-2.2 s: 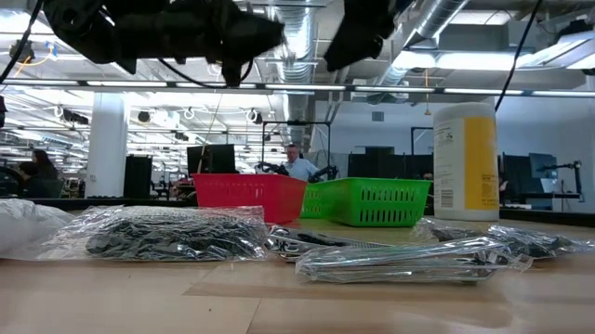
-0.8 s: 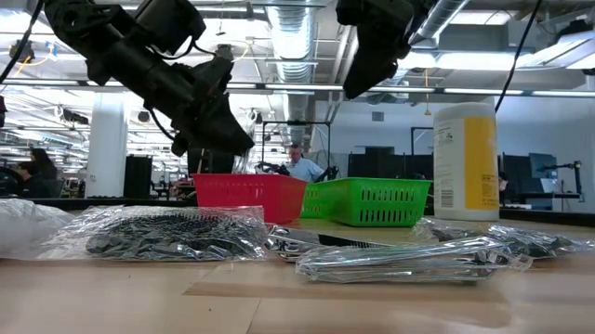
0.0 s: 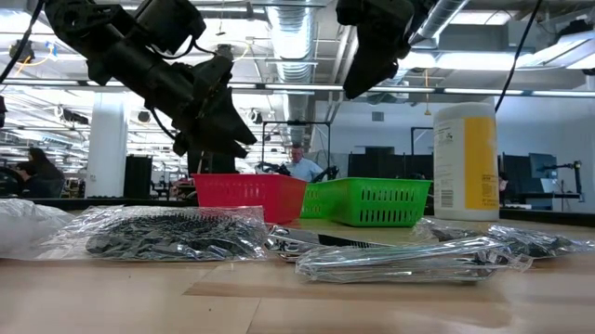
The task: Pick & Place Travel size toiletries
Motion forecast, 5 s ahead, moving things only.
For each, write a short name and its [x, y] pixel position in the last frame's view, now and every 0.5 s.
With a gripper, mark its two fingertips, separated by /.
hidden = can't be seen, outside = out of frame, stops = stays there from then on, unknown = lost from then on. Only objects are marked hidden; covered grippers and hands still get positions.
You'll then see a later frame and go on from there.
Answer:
wrapped dark brush: [500, 239] [500, 239] [500, 239] [500, 239] [498, 240] [496, 240] [484, 240] [480, 243] stops
robot's left gripper: [246, 154]/[255, 144] [246, 154]/[255, 142] [247, 153]/[256, 141] [247, 152]/[256, 141] [248, 151]/[257, 140] [249, 150]/[258, 138] [250, 149]/[259, 138] [252, 146]/[260, 134] stops
robot's right gripper: [345, 92]/[346, 98] [394, 105]/[389, 114] [457, 170]/[452, 176] [463, 205]/[463, 212] [471, 244]/[472, 247] [474, 250]/[474, 251] [452, 197]/[452, 197] [440, 157]/[440, 157] [453, 205]/[451, 209] [446, 238]/[443, 243] [424, 232]/[423, 240]

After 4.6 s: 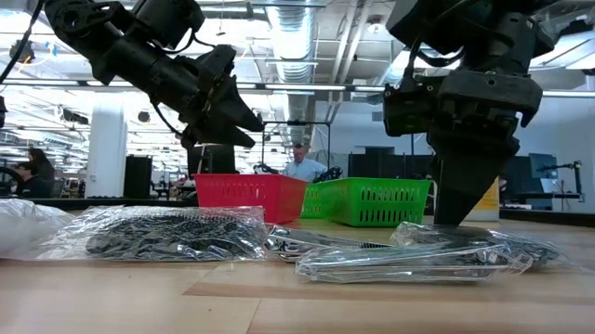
wrapped dark brush: [480, 246] [480, 246] [480, 247] [499, 250] [500, 249] [500, 249] [499, 248] [492, 247] [487, 250] [477, 238] [429, 168]
wrapped silver nail clipper: [411, 261] [411, 261] [411, 261] [411, 261] [411, 261] [411, 261] [411, 261] [410, 262] [406, 267] [401, 271] [397, 272]
robot's right gripper: [443, 232]/[440, 239] [419, 235]/[419, 243] [425, 249]/[424, 250] [408, 206]/[408, 206] [432, 186]/[430, 188] [513, 168]/[460, 196] [555, 219]/[463, 234] [530, 274]/[454, 265] [497, 270]/[468, 269] [462, 237]/[462, 237] [425, 159]/[425, 159]

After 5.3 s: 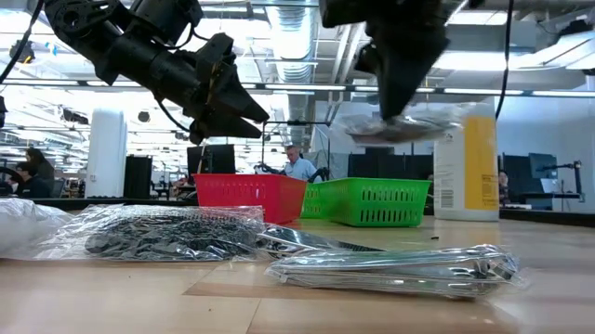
wrapped dark brush: [400, 126] [358, 136] [326, 140] [310, 156] [304, 167] [300, 173] hidden hidden hidden hidden hidden
robot's left gripper: [261, 134]/[268, 120] [262, 131]/[269, 118] [264, 128]/[270, 115] [264, 128]/[271, 114] [265, 126]/[270, 111] [265, 126]/[270, 110] [247, 135]/[245, 112] [183, 168]/[177, 144] [128, 188]/[121, 161] [109, 202]/[104, 177] [110, 237]/[106, 220]
robot's right gripper: [387, 124]/[387, 124] [356, 127]/[356, 127] [331, 131]/[331, 131] [319, 152]/[319, 152] [310, 171]/[310, 171] [302, 164]/[305, 164] [288, 147]/[293, 149] [287, 139]/[290, 142] stops

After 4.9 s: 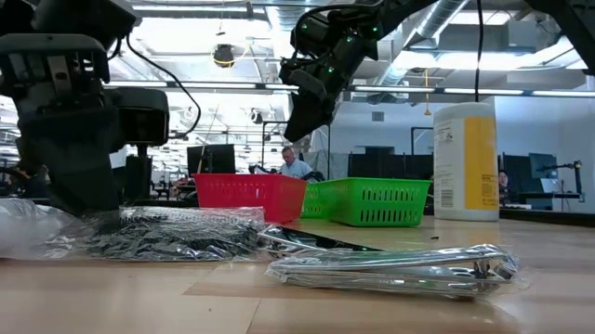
wrapped black oval hairbrush: [165, 236] [169, 199] [172, 163] [189, 109] [219, 94] [228, 91] [233, 92] [238, 101] [245, 113] [252, 126] [270, 135]
robot's left gripper: [109, 236]/[106, 218] [119, 183]/[119, 182] [150, 88]/[150, 88] [186, 48]/[186, 48] [212, 31]/[212, 31] [225, 30]/[225, 30] [230, 43]/[230, 43] [230, 42]/[230, 42] [229, 44]/[229, 44] [239, 57]/[238, 53] [235, 34]/[233, 26]
robot's right gripper: [285, 138]/[288, 141] [285, 138]/[288, 141] [276, 130]/[278, 134] [265, 69]/[265, 76] [263, 47]/[262, 57] [251, 54]/[249, 62] [253, 44]/[248, 52] [240, 59]/[236, 66] [244, 79]/[243, 80] [258, 98]/[258, 98] [280, 122]/[280, 122]

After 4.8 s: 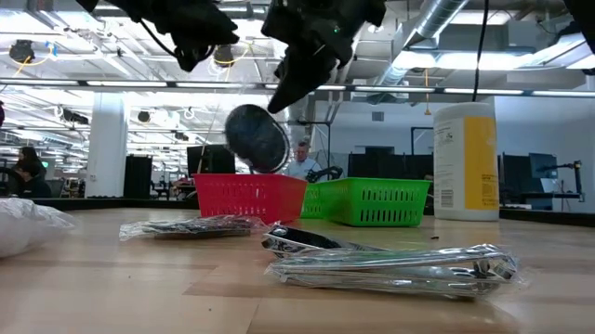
wrapped black oval hairbrush: [257, 134] [289, 136] [302, 154] [302, 165] hidden hidden hidden hidden hidden hidden hidden
white vanity powder packet: [20, 219] [20, 219] [20, 219] [20, 219] [20, 219] [20, 219] [20, 219] [20, 219] [22, 219] [28, 218] [35, 217]
robot's left gripper: [237, 39]/[236, 31] [224, 58]/[223, 50] [209, 93]/[208, 86] [208, 95]/[206, 87] [206, 96]/[205, 89] [170, 107]/[167, 98] [59, 141]/[57, 132] outside outside outside outside
robot's right gripper: [271, 114]/[271, 114] [295, 122]/[295, 122] [305, 144]/[305, 144] [308, 159]/[308, 159] [301, 159]/[302, 159] [292, 140]/[297, 143] [283, 136]/[287, 141] stops

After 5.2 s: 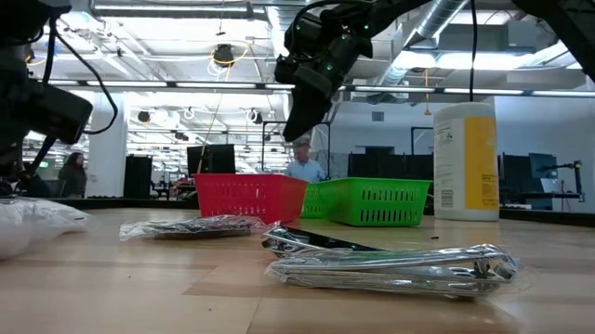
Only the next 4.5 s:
white vanity powder packet: [37, 217] [94, 164] [157, 118] [219, 108] [251, 133] [266, 149] [280, 165] [289, 174] hidden hidden
robot's left gripper: outside [85, 112]/[85, 112] [158, 81]/[158, 81] [213, 76]/[213, 76] [256, 108]/[256, 108] [289, 128]/[289, 128] [288, 160]/[288, 160] [287, 163]/[287, 163] [283, 166]/[287, 162] [276, 163]/[282, 158]
robot's right gripper: [284, 137]/[285, 141] [288, 139]/[289, 144] [308, 145]/[309, 151] [319, 142]/[316, 149] [332, 142]/[329, 150] [331, 141]/[328, 148] [326, 140]/[323, 147] [323, 140]/[320, 146] [321, 139]/[319, 146] [315, 138]/[313, 144]

